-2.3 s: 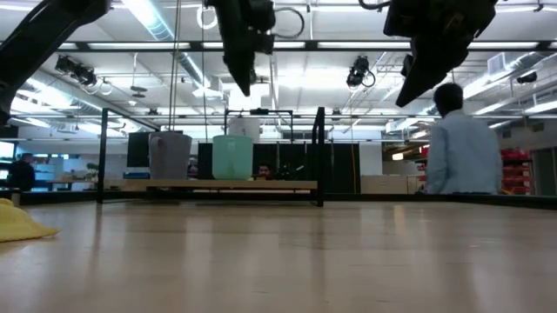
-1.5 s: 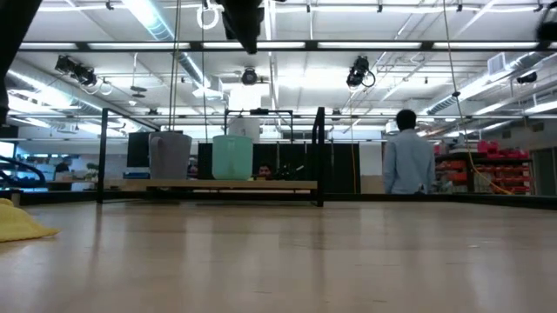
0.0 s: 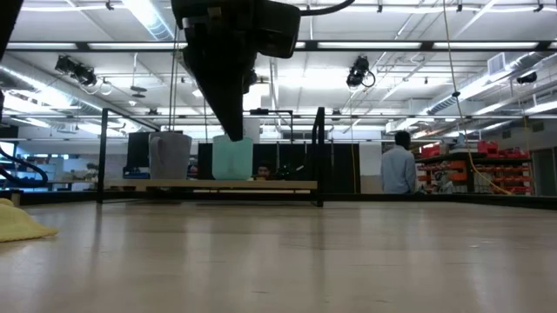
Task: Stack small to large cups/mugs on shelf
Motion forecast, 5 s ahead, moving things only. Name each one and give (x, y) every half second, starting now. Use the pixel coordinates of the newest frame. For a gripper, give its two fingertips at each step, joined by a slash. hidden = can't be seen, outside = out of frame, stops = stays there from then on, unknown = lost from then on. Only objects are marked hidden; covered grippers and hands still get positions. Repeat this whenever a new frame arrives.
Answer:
clear glass mug: hidden hidden hidden hidden hidden (353, 51) (323, 87) (299, 138) (293, 146) (292, 155) (295, 165)
robot's left gripper: (236, 140)/(236, 139) (238, 140)/(238, 140) (238, 140)/(238, 140) (236, 140)/(236, 140) (201, 138)/(201, 138) (178, 134)/(178, 134) (137, 126)/(136, 126) (134, 119)/(133, 119) (115, 109)/(114, 109) (117, 108)/(117, 108) (120, 107)/(120, 107)
robot's right gripper: outside outside outside outside (460, 80)/(460, 80) (353, 26)/(353, 26) (319, 66)/(319, 66) (308, 126)/(308, 126) (299, 133)/(299, 133) (294, 135)/(294, 135) (290, 140)/(290, 140)

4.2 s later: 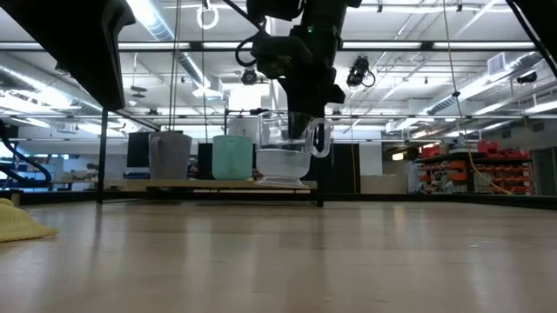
clear glass mug: (291, 150) (293, 159) (296, 169) (298, 177) (298, 177) (298, 177) (298, 177) (298, 177) (297, 177) (296, 176) (286, 164)
robot's left gripper: (117, 108)/(115, 108) (119, 108)/(118, 108) (121, 107)/(121, 107) (125, 106)/(125, 106) (184, 92)/(186, 93) (214, 146)/(214, 146) (265, 107)/(268, 105) (264, 128)/(272, 122) (259, 150)/(272, 144) (263, 164)/(275, 160) (269, 166)/(269, 165)
robot's right gripper: (296, 135)/(296, 135) (292, 134)/(292, 134) (297, 152)/(297, 152) (293, 155)/(296, 157) (320, 119)/(324, 123) (381, 2)/(381, 13) (488, 71)/(484, 78) (509, 115)/(505, 120) (501, 113)/(497, 117) stops

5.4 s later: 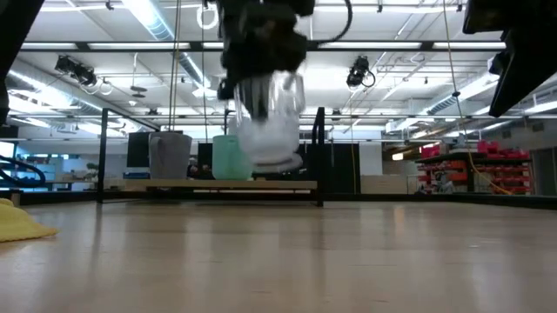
clear glass mug: (269, 122) (279, 32) (269, 84) (274, 127) (281, 140) (282, 147) (282, 149) (281, 153) (279, 159) stops
robot's left gripper: (261, 125)/(261, 125) (277, 36)/(277, 36) (269, 80)/(269, 80) (277, 124)/(277, 124) (286, 130)/(286, 130) (285, 141)/(285, 141) (283, 141)/(283, 141) (284, 149)/(284, 149) (281, 152)/(281, 152) (283, 152)/(282, 152) (286, 136)/(286, 138)
robot's right gripper: (498, 110)/(494, 115) (478, 106)/(475, 110) (463, 108)/(462, 111) (446, 113)/(447, 115) (443, 112)/(443, 113) (443, 111)/(443, 113) (440, 110)/(440, 111) stops

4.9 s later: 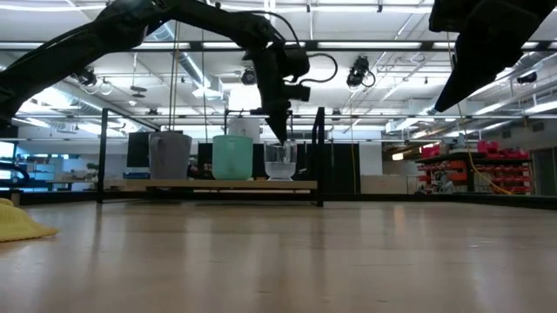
robot's left gripper: (284, 144)/(284, 145) (260, 109)/(263, 109) (261, 126)/(263, 126) (263, 140)/(264, 140) (266, 144)/(267, 144) (268, 144)/(268, 144) (257, 104)/(258, 104) (245, 22)/(245, 21) outside outside outside
robot's right gripper: (438, 108)/(438, 110) (439, 108)/(439, 110) (440, 108)/(439, 110) (429, 115)/(429, 116) (428, 118)/(428, 118) (428, 118)/(428, 118) (429, 116)/(429, 117) outside/(418, 4) outside outside outside

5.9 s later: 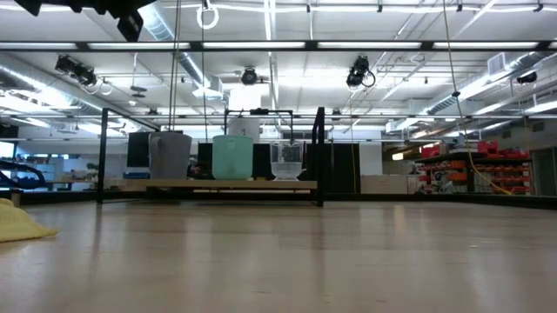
robot's left gripper: outside outside outside outside outside outside outside outside outside (123, 20)/(119, 16) (119, 73)/(116, 71)
robot's right gripper: outside outside outside outside outside outside outside outside outside outside (490, 32)/(480, 41)

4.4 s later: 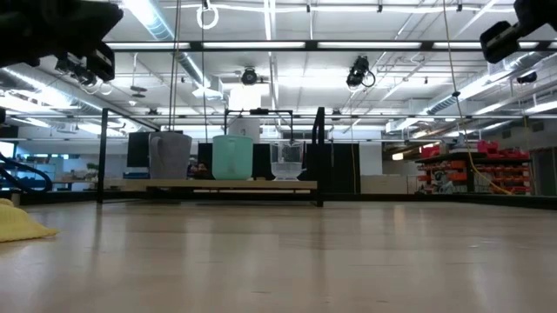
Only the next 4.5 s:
robot's left gripper: (122, 12)/(118, 8) (119, 69)/(117, 67) (120, 76)/(116, 74) stops
robot's right gripper: outside (511, 13)/(497, 22) (465, 47)/(458, 52) stops

